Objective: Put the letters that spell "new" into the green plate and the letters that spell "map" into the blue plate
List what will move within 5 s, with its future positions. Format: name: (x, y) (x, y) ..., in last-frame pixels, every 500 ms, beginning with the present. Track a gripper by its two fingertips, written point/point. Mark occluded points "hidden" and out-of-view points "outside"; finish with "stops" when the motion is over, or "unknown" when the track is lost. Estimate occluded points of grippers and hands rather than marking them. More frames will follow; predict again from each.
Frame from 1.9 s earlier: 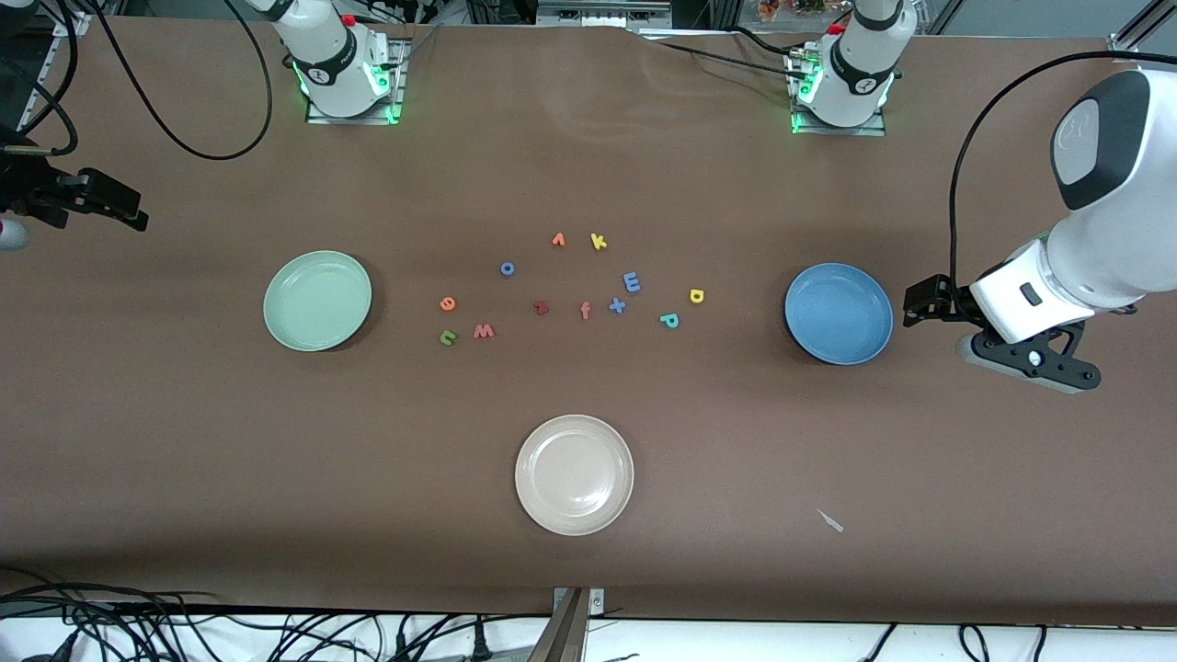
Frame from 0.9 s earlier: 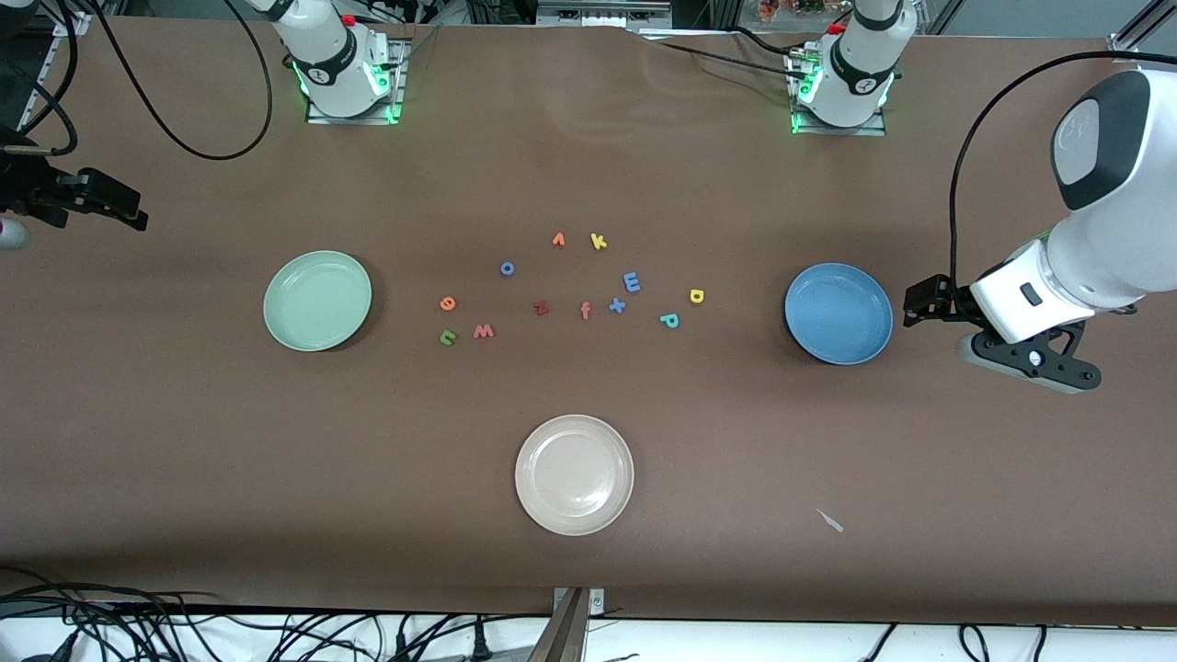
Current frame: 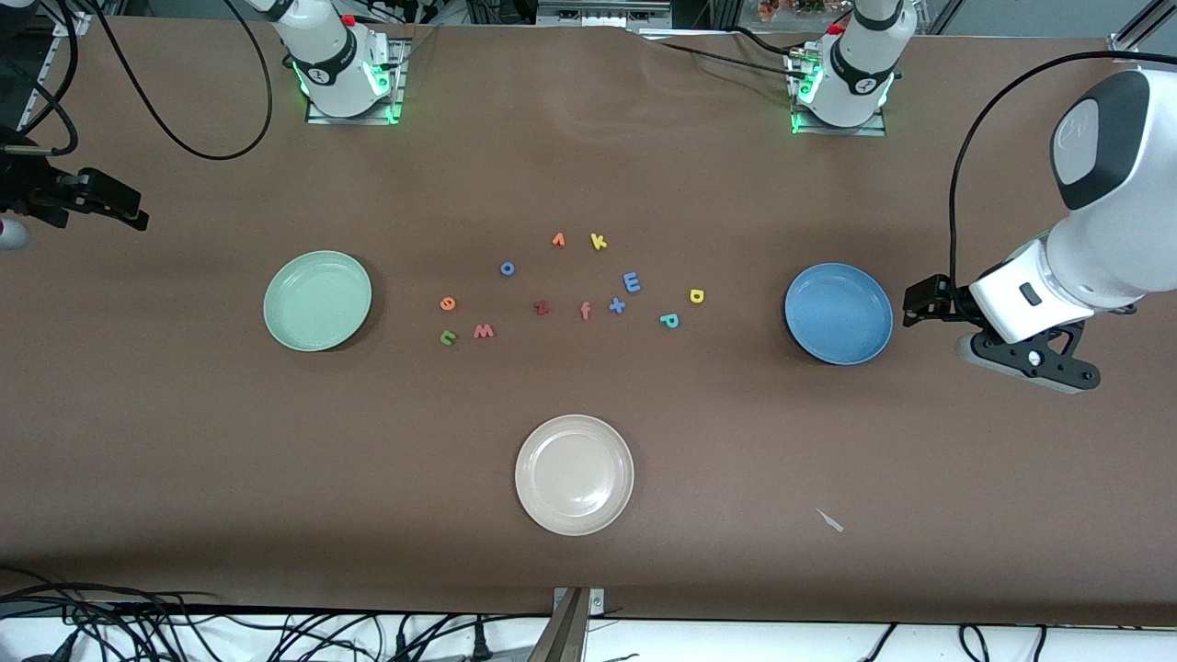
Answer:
robot's left gripper: (907, 320)/(974, 341) (907, 320)/(973, 341) (906, 320)/(973, 341) (844, 312)/(907, 334) (765, 297)/(823, 313) (715, 287)/(769, 297) (689, 292)/(734, 299) (685, 291)/(726, 297) (685, 294)/(722, 299) (681, 290)/(716, 295) (678, 292)/(713, 296)
robot's right gripper: (69, 222)/(143, 224) (150, 250)/(220, 247) (263, 306)/(325, 301) (352, 314)/(408, 315) (385, 313)/(432, 322) (417, 320)/(455, 338) (427, 330)/(457, 345) (435, 337)/(452, 345) (425, 340)/(438, 346) (330, 324)/(345, 327) (305, 307)/(319, 308)

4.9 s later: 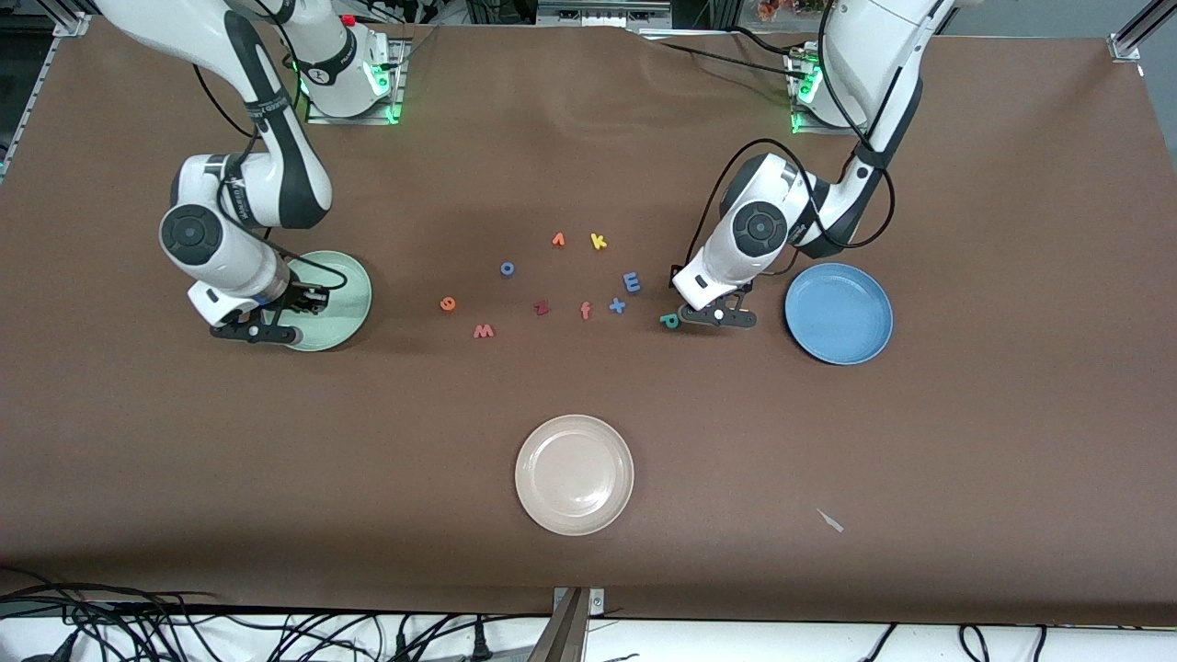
robot's left gripper: (679, 289)/(715, 293) (676, 294)/(708, 298) (677, 294)/(708, 297) (677, 295)/(707, 298) (682, 296)/(705, 298) (685, 297)/(698, 298) (684, 299)/(698, 300) (720, 294)/(735, 296) (806, 312)/(821, 315) (849, 324)/(864, 328) (856, 326)/(872, 330)
robot's right gripper: (298, 310)/(313, 311) (301, 304)/(329, 306) (322, 300)/(371, 304) (390, 290)/(434, 308) (418, 297)/(452, 316) (435, 297)/(458, 310) (440, 301)/(452, 309) (427, 306)/(439, 312) (344, 309)/(358, 311) (307, 296)/(321, 297) (297, 295)/(332, 296)

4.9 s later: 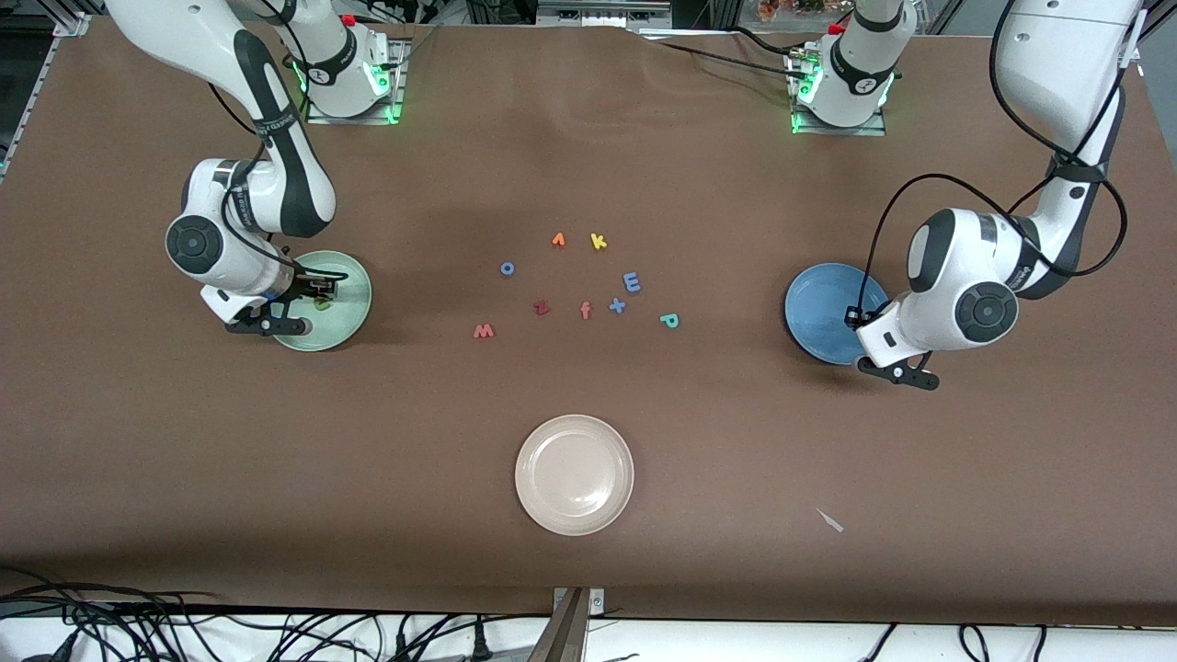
pink letter w: (484, 331) (484, 331) (484, 331) (484, 331) (484, 331) (484, 331) (484, 331) (484, 331) (451, 332) (379, 312) hidden
robot's left gripper: (856, 326)/(871, 329) (838, 330)/(875, 340) (733, 313)/(783, 317) (664, 316)/(707, 313) (650, 316)/(687, 312) (649, 313)/(682, 309) (654, 315)/(684, 311) (658, 316)/(681, 312) (660, 316)/(676, 314) (661, 320)/(678, 317) (705, 322)/(723, 321)
robot's right gripper: (301, 295)/(328, 296) (299, 307)/(347, 307) (351, 313)/(398, 323) (407, 314)/(431, 352) (466, 303)/(477, 345) (472, 311)/(481, 350) (474, 316)/(482, 348) (483, 324)/(486, 336) (459, 325)/(464, 337) (362, 304)/(371, 315) (319, 289)/(329, 297)

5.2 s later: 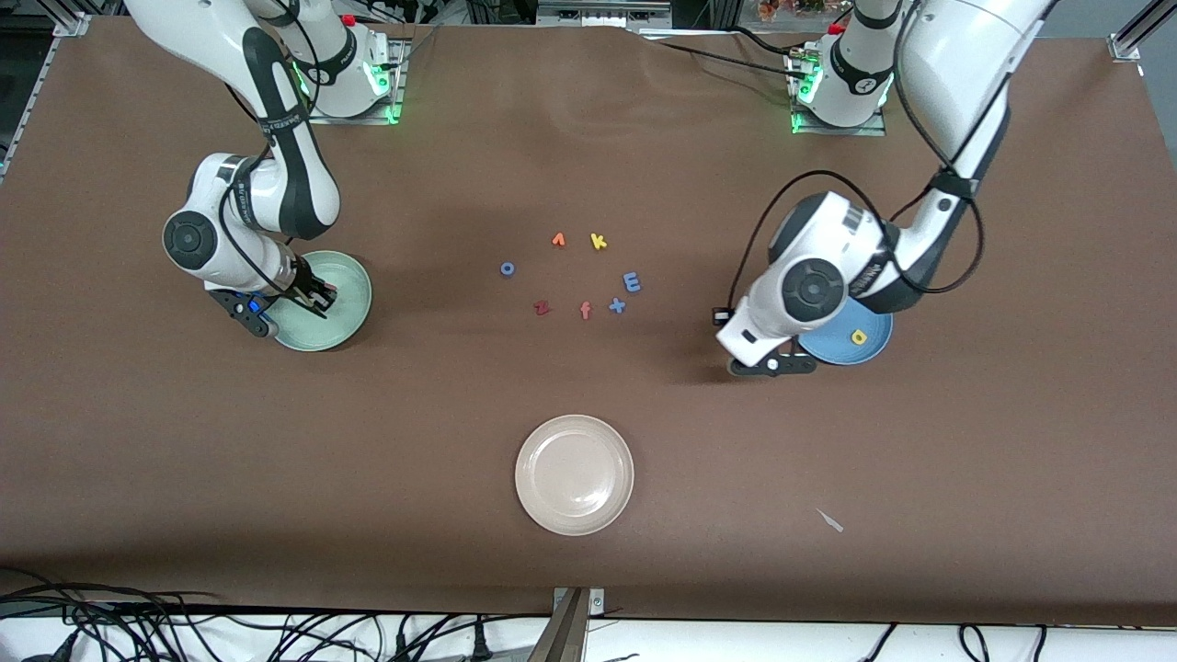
robot's left gripper: (734, 322)/(753, 321) (805, 330)/(823, 332) (830, 326)/(850, 330) (811, 326)/(859, 336) (741, 308)/(791, 312) (677, 300)/(723, 293) (626, 281)/(669, 271) (620, 283)/(659, 270) (620, 287)/(651, 275) (621, 287)/(645, 278) (627, 285)/(639, 281)
robot's right gripper: (319, 286)/(331, 296) (320, 279)/(353, 307) (380, 280)/(419, 304) (386, 295)/(429, 314) (331, 316)/(381, 321) (220, 288)/(277, 287) (150, 275)/(223, 273) (120, 259)/(191, 256) (131, 258)/(204, 253) (104, 239)/(176, 233) (110, 219)/(183, 216)

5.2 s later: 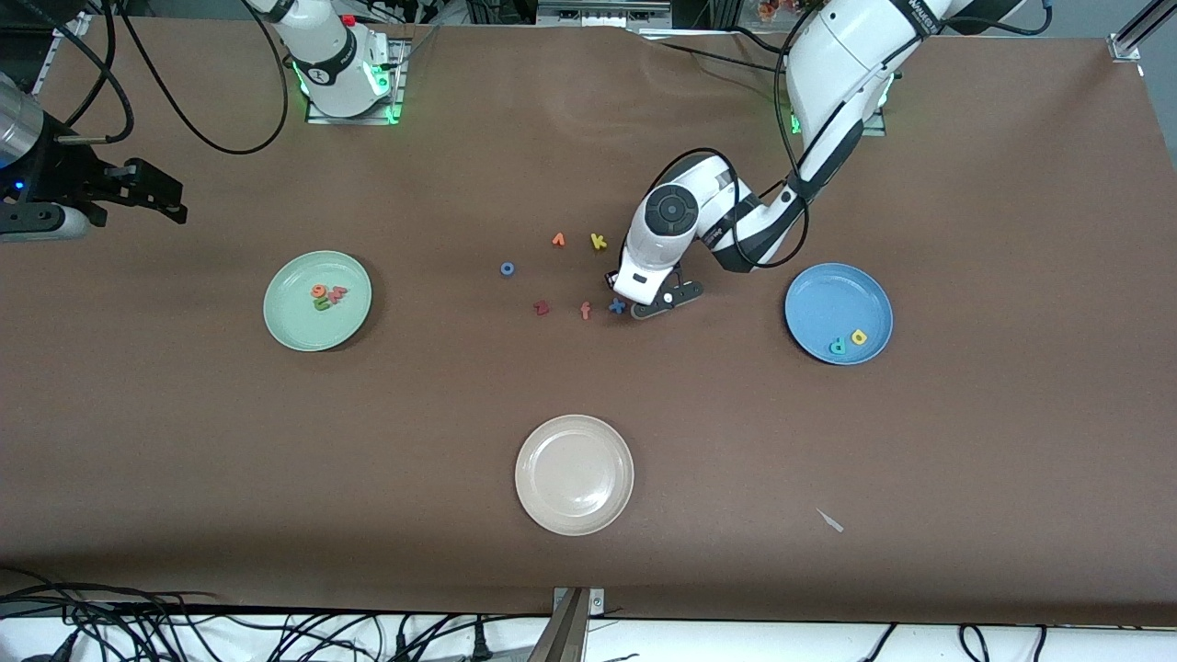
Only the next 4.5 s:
robot's left gripper: (627, 285)/(639, 281) (639, 298)/(652, 293) (698, 313)/(712, 309) (767, 326)/(782, 325) (819, 323)/(833, 324) (819, 315)/(845, 320) (849, 320)/(906, 330) (884, 332)/(951, 342) (886, 338)/(952, 350) (895, 339)/(960, 354)
robot's right gripper: (108, 221)/(181, 218) (88, 240)/(160, 242) stops

